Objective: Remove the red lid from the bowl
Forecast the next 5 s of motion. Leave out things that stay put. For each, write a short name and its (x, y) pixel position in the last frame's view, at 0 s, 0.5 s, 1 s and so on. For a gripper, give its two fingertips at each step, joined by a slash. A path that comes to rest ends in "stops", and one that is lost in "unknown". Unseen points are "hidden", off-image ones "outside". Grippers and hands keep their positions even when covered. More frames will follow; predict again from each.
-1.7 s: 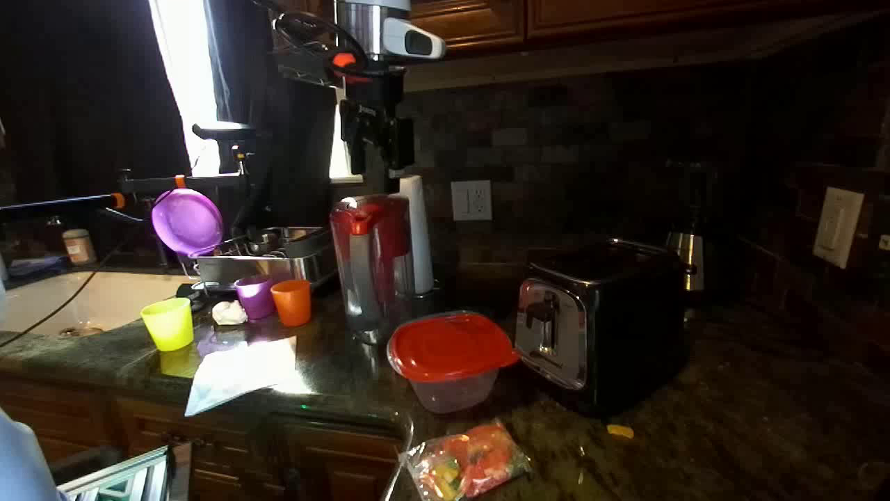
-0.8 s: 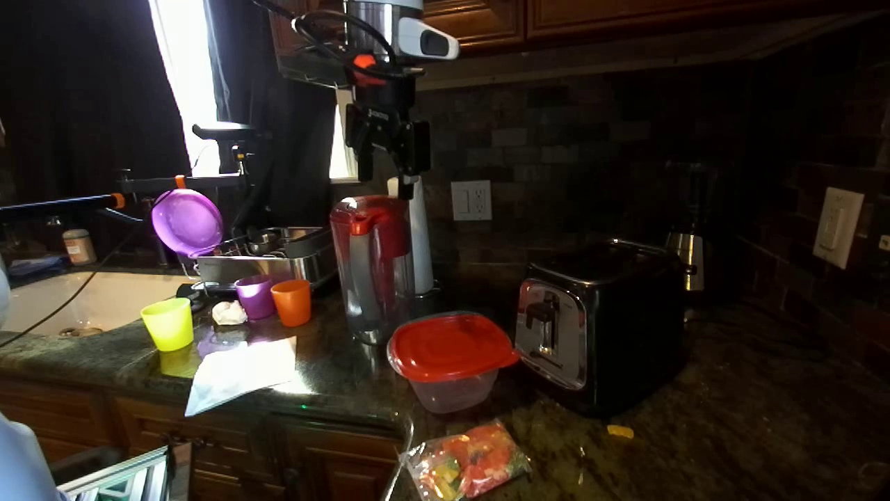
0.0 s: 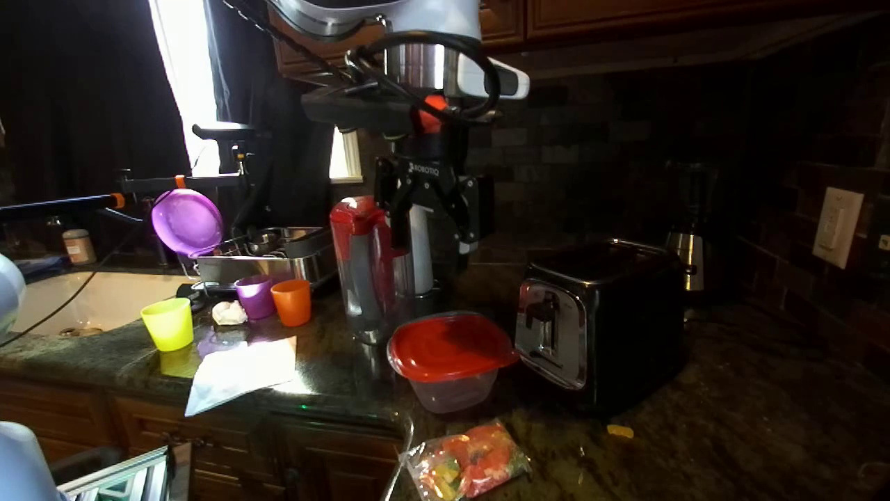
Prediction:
red plastic lid: (451, 347) (451, 347) (451, 347) (451, 347) (451, 347) (451, 347) (448, 347) (445, 347) (437, 334) (429, 320) (428, 337)
gripper: (457, 271)/(401, 249) (472, 298)/(415, 271) (474, 321)/(416, 287) (496, 356)/(435, 319) (508, 370)/(449, 333) (520, 371)/(463, 331) (521, 376)/(471, 339) (506, 371)/(489, 358) (506, 367)/(495, 358) (485, 339)/(475, 330) (496, 322)/(484, 313)

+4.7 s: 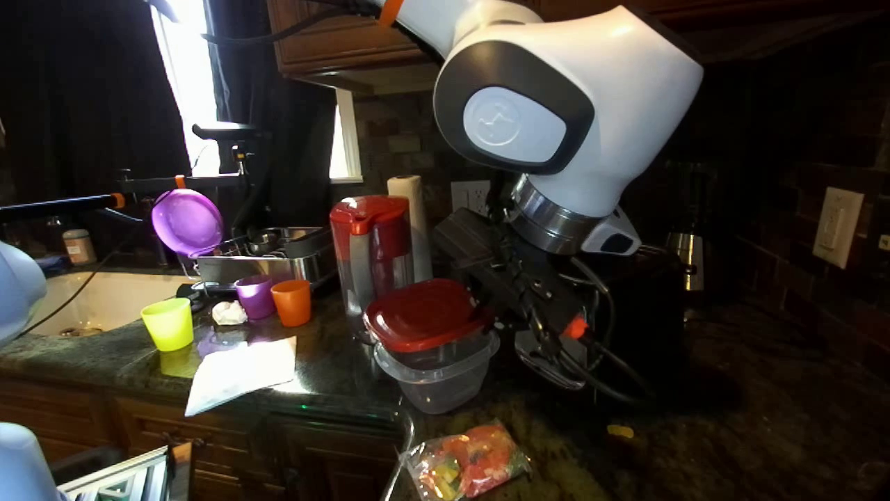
red plastic lid: (427, 316) (429, 347) (431, 379) (454, 417) (517, 468) (549, 495) (546, 495) stops
gripper: (485, 332)/(474, 323) (502, 321)/(490, 312) (524, 341)/(506, 333) (554, 409)/(530, 400) outside/(599, 492) outside outside outside/(608, 494) (637, 485)/(539, 425) (514, 449)/(471, 391) (477, 450)/(444, 394)

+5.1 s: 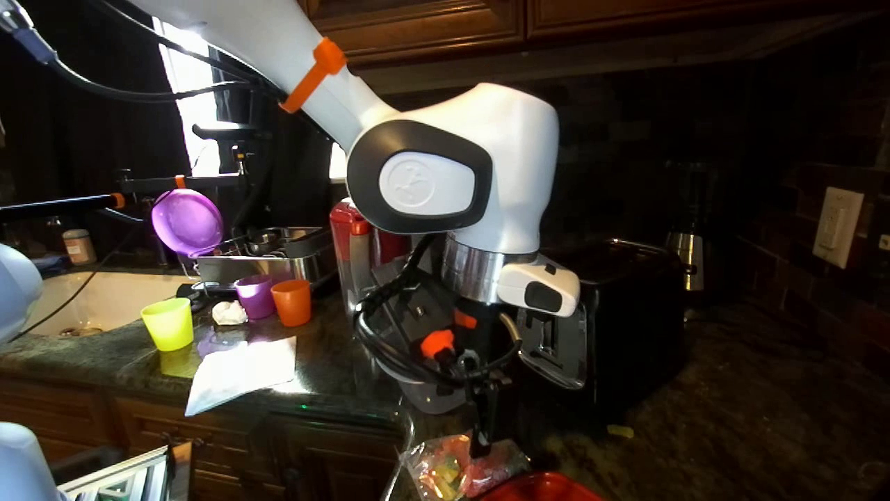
clear bag of colourful candy: (466, 462) (466, 463) (466, 463) (465, 456) (466, 454) (477, 422) (465, 393) (438, 328) (422, 298) (430, 307) (437, 326)
gripper: (477, 453)/(445, 397) (485, 467)/(451, 411) (478, 471)/(455, 432) (471, 453)/(467, 446) (471, 447)/(471, 446) (484, 410)/(483, 410) (469, 384)/(469, 384) (442, 313)/(441, 313) (421, 283)/(421, 283) (434, 294)/(434, 294) (441, 310)/(440, 309)

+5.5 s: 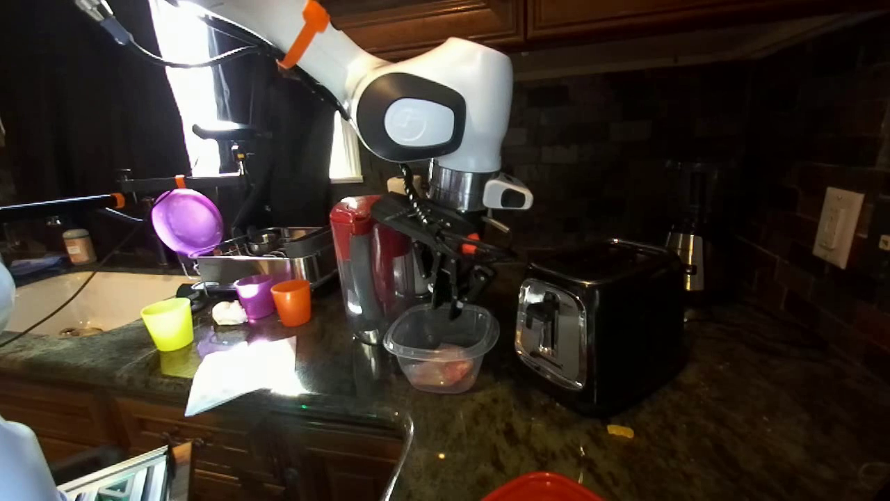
gripper: (454, 317)/(438, 308) (474, 311)/(429, 291) (505, 332)/(441, 309) (531, 402)/(455, 360) outside/(484, 436) outside outside outside outside outside outside

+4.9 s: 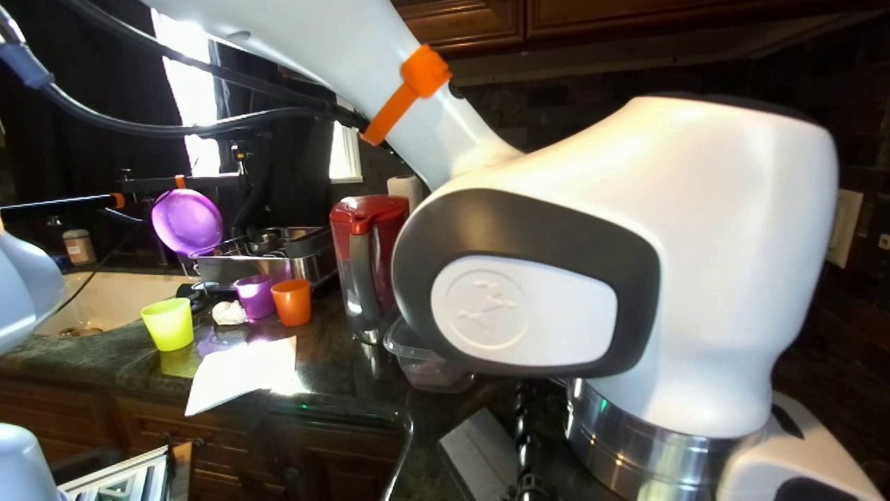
red plastic lid: hidden hidden (523, 494) (503, 461) (456, 385) (429, 327) (435, 309) (437, 307) (440, 307) (438, 311) (435, 318)
gripper: outside outside outside outside (515, 421)/(509, 415) (468, 357)/(463, 353) (442, 331)/(440, 328) (446, 328)/(445, 324) (437, 328)/(437, 324) (425, 336)/(426, 333) (419, 342)/(420, 339)

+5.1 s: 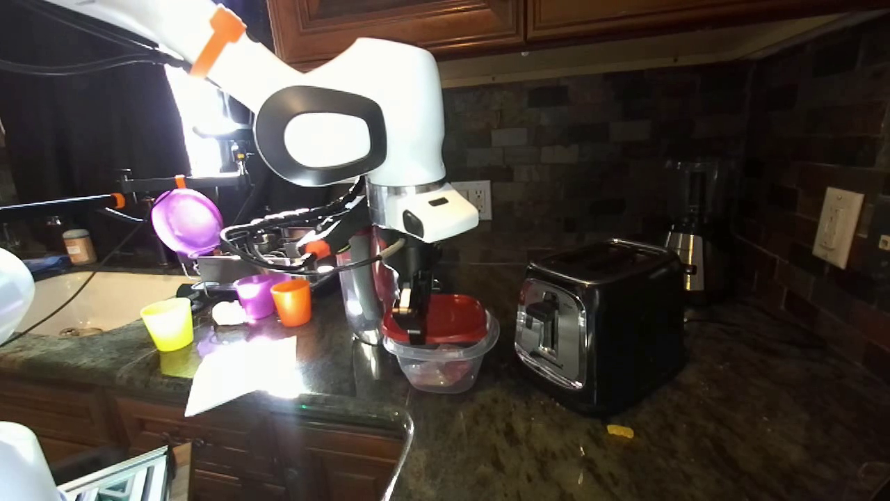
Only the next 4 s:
gripper: (418, 343)/(419, 339) (416, 346)/(417, 342) (412, 352)/(417, 339) (413, 357)/(425, 321) (423, 339)/(432, 300) (441, 301)/(440, 266) (450, 271)/(442, 240) (447, 249)/(436, 223) (445, 238)/(432, 216)

